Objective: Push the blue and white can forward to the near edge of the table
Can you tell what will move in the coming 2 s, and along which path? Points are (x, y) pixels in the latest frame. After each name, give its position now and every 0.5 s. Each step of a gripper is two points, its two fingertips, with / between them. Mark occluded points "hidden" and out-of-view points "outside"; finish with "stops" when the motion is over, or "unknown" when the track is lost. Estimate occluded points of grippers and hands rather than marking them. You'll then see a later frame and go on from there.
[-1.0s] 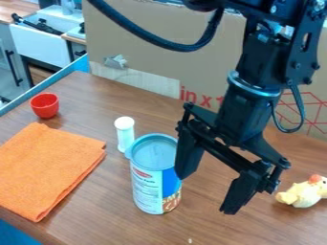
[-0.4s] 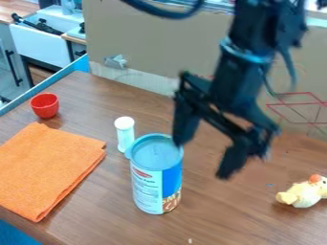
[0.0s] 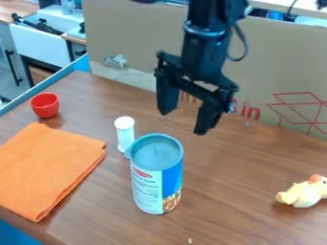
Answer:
blue and white can: (156, 174) (156, 174) (155, 176) (144, 196) (133, 218)
black robot gripper: (163, 114)/(199, 134) (171, 123)/(203, 139) (166, 147)/(196, 162) (146, 169)/(179, 184) (132, 182)/(169, 198)

